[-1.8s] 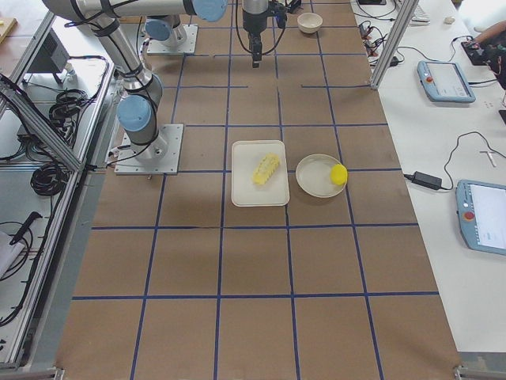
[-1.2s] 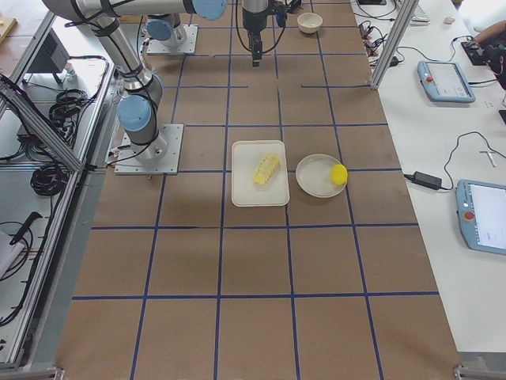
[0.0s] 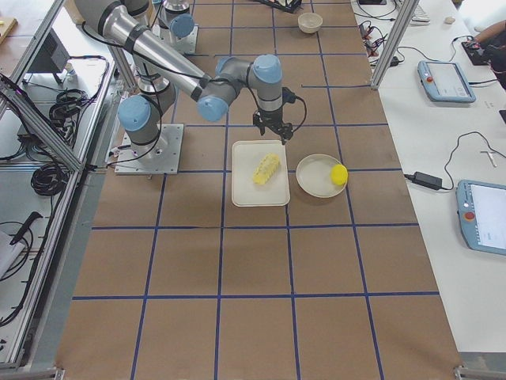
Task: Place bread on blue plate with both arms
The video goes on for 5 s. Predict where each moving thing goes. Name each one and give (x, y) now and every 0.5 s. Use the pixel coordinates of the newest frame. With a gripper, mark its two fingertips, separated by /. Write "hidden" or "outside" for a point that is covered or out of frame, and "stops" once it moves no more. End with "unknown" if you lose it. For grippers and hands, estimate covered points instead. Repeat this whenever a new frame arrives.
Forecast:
yellow ridged bread: (266, 169) (266, 169) (266, 169) (266, 169) (265, 169) (264, 169) (260, 169) (244, 137) (239, 103) (242, 68) (242, 65)
left gripper: (262, 134)/(284, 143) (261, 141)/(282, 150) (260, 147)/(281, 156) (259, 154)/(279, 163) (260, 156)/(276, 163) (262, 158)/(273, 164) (263, 158)/(270, 162) (251, 127)/(256, 131) (249, 94)/(251, 98) (252, 61)/(253, 65) (252, 59)/(253, 63)

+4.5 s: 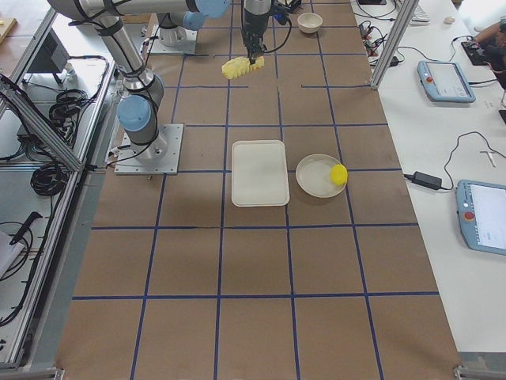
yellow ridged bread: (242, 66) (242, 65) (241, 64) (241, 63) (241, 64) (241, 64) (242, 65) (242, 65) (248, 62) (256, 59) (262, 57)
blue plate: hidden hidden hidden hidden hidden (273, 32) (275, 49) (274, 68) (270, 73) (266, 76) (263, 79)
left gripper: (252, 60)/(253, 64) (252, 59)/(253, 63) (252, 58)/(252, 63) (252, 57)/(252, 62) (252, 57)/(252, 62) (252, 58)/(252, 62) (252, 58)/(252, 63) (252, 59)/(252, 63) (259, 56)/(258, 61) (266, 53)/(265, 58) (273, 52)/(272, 56)
right gripper: outside outside outside outside outside (272, 21)/(273, 17) (274, 37)/(275, 34) (275, 57)/(275, 53) (273, 57)/(274, 52) (272, 54)/(273, 50) (271, 53)/(272, 48)

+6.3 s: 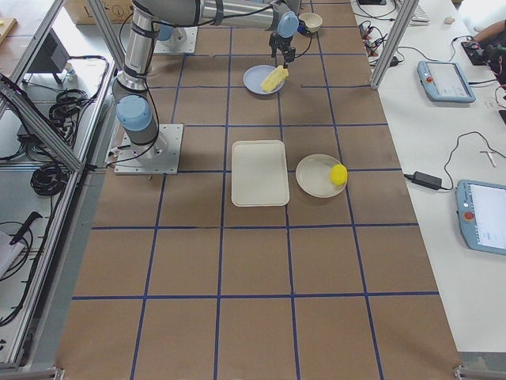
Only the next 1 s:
left gripper: (281, 66)/(285, 69) (279, 70)/(280, 74) (277, 73)/(275, 79)

